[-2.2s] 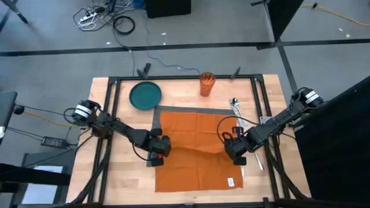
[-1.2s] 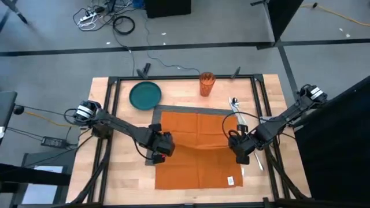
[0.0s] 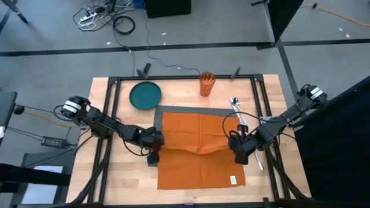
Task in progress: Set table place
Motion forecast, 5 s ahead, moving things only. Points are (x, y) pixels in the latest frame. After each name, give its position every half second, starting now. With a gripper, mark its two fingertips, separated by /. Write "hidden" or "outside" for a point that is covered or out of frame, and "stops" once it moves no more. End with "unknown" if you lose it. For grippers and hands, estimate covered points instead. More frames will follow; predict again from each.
orange cloth napkin: (201, 151) (199, 147) (198, 144) (196, 137) (195, 130) (192, 131) (189, 146) (188, 149) stops
left gripper: (162, 147)/(162, 146) (160, 142)/(160, 140) (159, 136)/(159, 134) (158, 133)/(157, 131) (156, 130)/(156, 128) (156, 137)/(155, 135) (156, 161)/(156, 159) (155, 166)/(154, 163) (153, 166)/(152, 162) stops
right gripper: (232, 147)/(231, 145) (233, 141)/(232, 140) (234, 136)/(234, 134) (234, 134)/(234, 132) (234, 132)/(234, 130) (233, 141)/(233, 139) (230, 165)/(230, 163) (225, 170)/(226, 167) (220, 171)/(221, 166) (214, 171)/(216, 165) (214, 170)/(215, 167)

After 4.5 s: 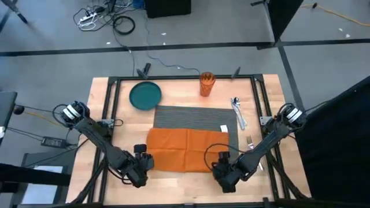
orange cloth napkin: (187, 150) (187, 150) (187, 151) (187, 152) (195, 157) (195, 157) (196, 158) (197, 158) (199, 158) (200, 152) (200, 148)
left gripper: (152, 166)/(150, 161) (152, 168)/(150, 163) (152, 170)/(150, 165) (153, 170)/(151, 166) (156, 172)/(154, 169) (157, 172)/(156, 170) (159, 171)/(158, 169) (163, 168)/(162, 166) (167, 164)/(166, 162) (171, 148)/(170, 146) (173, 138)/(171, 136)
right gripper: (214, 171)/(216, 165) (214, 170)/(215, 167) (214, 170)/(215, 168) (214, 170)/(215, 169) (225, 176)/(225, 174) (226, 176)/(226, 174) (226, 176)/(227, 174) (228, 176)/(229, 174) (230, 176)/(231, 174) (232, 162)/(233, 161) (232, 153)/(232, 151)

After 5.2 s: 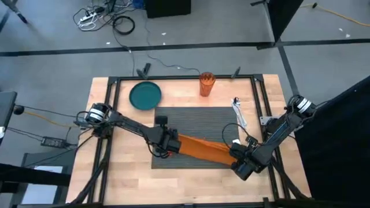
grey striped placemat: (196, 138) (196, 138) (195, 138) (191, 138) (195, 142) (193, 143) (191, 144) (190, 144) (190, 144) (187, 145) (187, 146)
left gripper: (173, 137)/(172, 135) (174, 136)/(173, 134) (175, 139)/(174, 134) (170, 144)/(170, 136) (169, 149)/(168, 141) (168, 153)/(168, 145) (171, 156)/(170, 147) (184, 158)/(183, 150) (183, 158)/(182, 151) (175, 161)/(174, 155) (175, 165)/(175, 158)
right gripper: (231, 151)/(231, 150) (228, 148)/(229, 146) (229, 146)/(229, 142) (227, 153)/(228, 146) (230, 150)/(231, 142) (227, 147)/(227, 140) (223, 145)/(222, 137) (212, 153)/(212, 146) (208, 158)/(208, 151) stops

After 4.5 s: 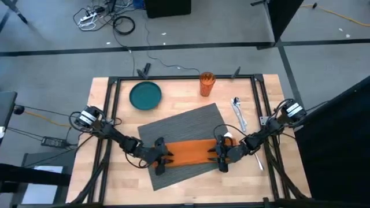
orange cloth napkin: (194, 152) (194, 153) (195, 154) (195, 154) (196, 154) (196, 154) (197, 154) (198, 154) (194, 154) (190, 156) (185, 158)
left gripper: (175, 161)/(174, 155) (175, 165)/(175, 158) (176, 168)/(176, 162) (178, 170)/(178, 163) (181, 164)/(180, 158) (181, 163)/(180, 157) (182, 162)/(181, 156) (182, 162)/(181, 156) (181, 163)/(181, 156) (177, 166)/(177, 159) (173, 168)/(173, 161)
right gripper: (208, 159)/(207, 151) (210, 159)/(210, 152) (213, 160)/(212, 152) (221, 158)/(220, 151) (236, 150)/(236, 142) (235, 147)/(234, 140) (234, 146)/(233, 141) (234, 144)/(234, 143) (225, 143)/(225, 141) (210, 146)/(209, 145) (194, 150)/(194, 148)

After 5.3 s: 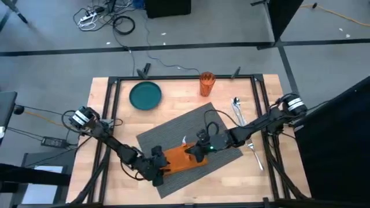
left gripper: (171, 170)/(171, 163) (167, 168)/(166, 161) (163, 166)/(162, 159) (162, 165)/(161, 158) (160, 164)/(160, 158) (159, 164)/(158, 158) (160, 167)/(159, 161) (162, 171)/(160, 165) (164, 163)/(162, 157) (165, 161)/(162, 155) (168, 164)/(166, 157)
right gripper: (185, 152)/(184, 150) (178, 154)/(177, 152) (170, 156)/(170, 154) (168, 156)/(167, 155) (168, 159)/(168, 156) (171, 162)/(171, 156) (178, 162)/(177, 155) (184, 162)/(183, 154) (184, 157)/(183, 150) (186, 154)/(185, 148) (186, 159)/(185, 152)

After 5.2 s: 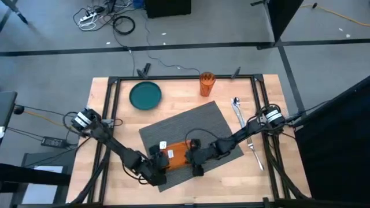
orange cloth napkin: (180, 155) (181, 155) (181, 154) (181, 154) (179, 150) (178, 147) (178, 147) (177, 147) (172, 149) (169, 151) (168, 152)
left gripper: (170, 165)/(168, 158) (167, 169)/(164, 162) (173, 174)/(170, 167) (171, 173)/(169, 166) (167, 166)/(164, 159) (177, 162)/(175, 155) (195, 159)/(194, 151) (195, 157)/(194, 150) (188, 165)/(184, 160) (180, 167)/(175, 161) (171, 147)/(165, 140)
right gripper: (186, 162)/(184, 155) (188, 162)/(187, 155) (197, 155)/(197, 148) (207, 152)/(206, 145) (209, 156)/(209, 149) (209, 159)/(209, 152) stops

